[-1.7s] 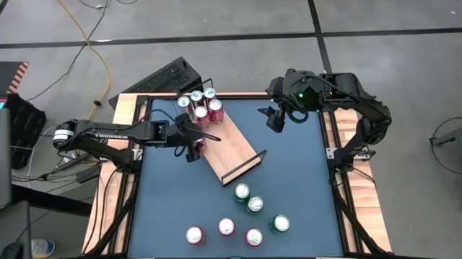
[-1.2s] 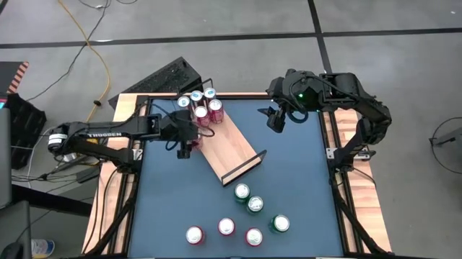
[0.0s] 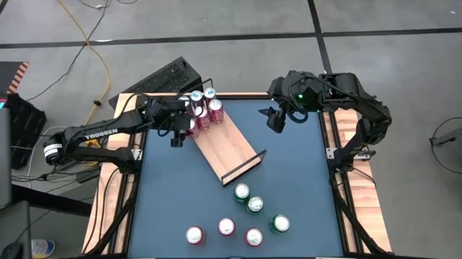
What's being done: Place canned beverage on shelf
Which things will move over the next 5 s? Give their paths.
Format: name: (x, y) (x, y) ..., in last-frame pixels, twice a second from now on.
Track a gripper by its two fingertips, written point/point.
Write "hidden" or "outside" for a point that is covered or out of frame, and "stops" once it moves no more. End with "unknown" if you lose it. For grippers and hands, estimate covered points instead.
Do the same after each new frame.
robot's left gripper: (194, 118)/(194, 131) (191, 114)/(191, 127) (191, 110)/(192, 123) (193, 113)/(193, 126) (193, 112)/(195, 127) (192, 110)/(194, 126) (192, 103)/(196, 119) (190, 94)/(196, 111) (158, 82)/(164, 102) (150, 88)/(154, 106) (151, 88)/(156, 106)
robot's right gripper: (260, 110)/(267, 94) (259, 110)/(267, 94) (259, 110)/(267, 94) (259, 110)/(267, 94) (259, 111)/(267, 96) (259, 113)/(266, 97) (256, 114)/(263, 98) (237, 122)/(240, 105) (211, 139)/(211, 130) (208, 133)/(208, 133) (204, 123)/(204, 123)

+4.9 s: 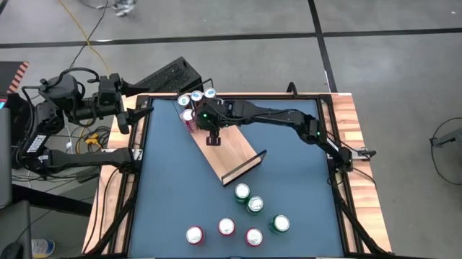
robot's left gripper: (151, 88)/(156, 106) (151, 89)/(156, 106) (151, 89)/(156, 106) (155, 94)/(159, 110) (177, 140)/(174, 156) (194, 166)/(192, 184) (202, 182)/(196, 197) (200, 155)/(194, 174) (194, 138)/(185, 158) (194, 134)/(185, 154) (196, 132)/(189, 151)
robot's right gripper: (204, 125)/(204, 125) (205, 118)/(205, 118) (204, 114)/(204, 114) (224, 116)/(224, 116) (256, 131)/(256, 131) (277, 154)/(277, 154) (265, 174)/(265, 174) (275, 178)/(275, 178) (301, 152)/(301, 152) (303, 151)/(303, 151) (296, 157)/(296, 156)

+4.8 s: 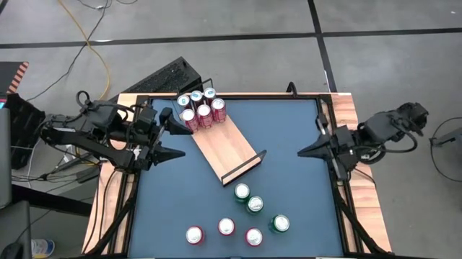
robot's left gripper: (194, 133)/(186, 152) (200, 137)/(194, 155) (213, 157)/(207, 177) (205, 177)/(198, 199) (198, 190)/(188, 213) (197, 185)/(191, 208) (197, 181)/(193, 203) (198, 179)/(193, 202) (197, 178)/(193, 202) (198, 176)/(194, 199) (198, 171)/(196, 194)
robot's right gripper: (299, 153)/(299, 153) (292, 158)/(291, 155) (280, 165)/(279, 160) (271, 195)/(269, 180) (261, 214)/(260, 200) (261, 215)/(260, 201) (256, 207)/(257, 194) (255, 212)/(255, 200) (275, 236)/(274, 223) (274, 234)/(273, 222) (275, 216)/(273, 202)

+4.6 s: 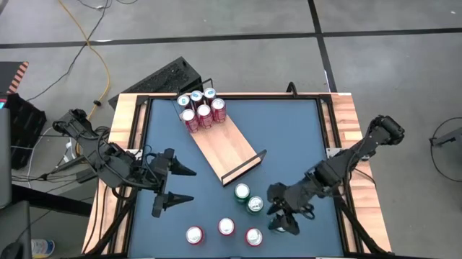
robot's left gripper: (198, 175)/(195, 198) (198, 171)/(196, 194) (197, 169)/(196, 192) (197, 169)/(196, 192) (196, 166)/(197, 189) stops
robot's right gripper: (271, 230)/(269, 218) (280, 213)/(278, 199) (285, 224)/(283, 210) (284, 235)/(282, 221) (281, 236)/(278, 221) (281, 235)/(278, 220) (290, 235)/(281, 222) (288, 229)/(276, 222) (289, 227)/(277, 221) (282, 221)/(271, 213) (292, 222)/(282, 210)

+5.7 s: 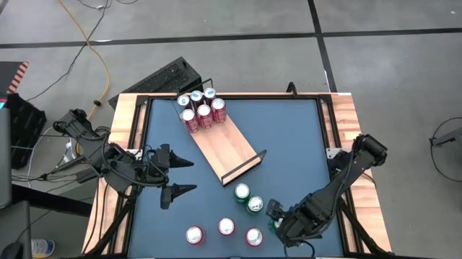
green soda can: (279, 224) (278, 224) hidden hidden hidden (271, 217) (270, 212) (268, 202) (261, 179) (244, 131) (236, 134)
robot's left gripper: (195, 165)/(197, 186) (195, 165)/(197, 186) (195, 165)/(197, 186) (195, 165)/(197, 186) (195, 163)/(197, 185) (195, 164)/(197, 185) (195, 164)/(197, 185) (195, 164)/(197, 185) (195, 164)/(197, 185) (194, 158)/(198, 178) (193, 156)/(198, 176)
robot's right gripper: (294, 228)/(277, 219) (289, 231)/(272, 222) (287, 233)/(271, 224) (288, 234)/(272, 224) (288, 233)/(273, 223) (279, 229)/(271, 215) (271, 220)/(274, 205) (277, 211)/(283, 197) (260, 175)/(267, 161) (240, 129)/(249, 117) (228, 138)/(236, 127)

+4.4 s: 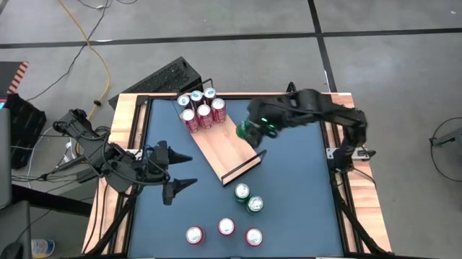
green soda can: (246, 130) (238, 133) (230, 136) stops
robot's left gripper: (194, 159)/(198, 180) (193, 156)/(198, 176) (193, 154)/(198, 174) (193, 153)/(199, 173) (193, 152)/(199, 172) (201, 136)/(211, 153) (230, 123)/(235, 142) (232, 121)/(234, 139) (232, 120)/(232, 137) (232, 122)/(232, 139) (231, 128)/(230, 142)
robot's right gripper: (244, 130)/(254, 119) (230, 136)/(238, 125) (225, 137)/(233, 127) (224, 136)/(233, 126) (223, 138)/(234, 124) (245, 119)/(256, 103) (277, 106)/(287, 89) (280, 111)/(289, 92) (274, 108)/(285, 90) stops

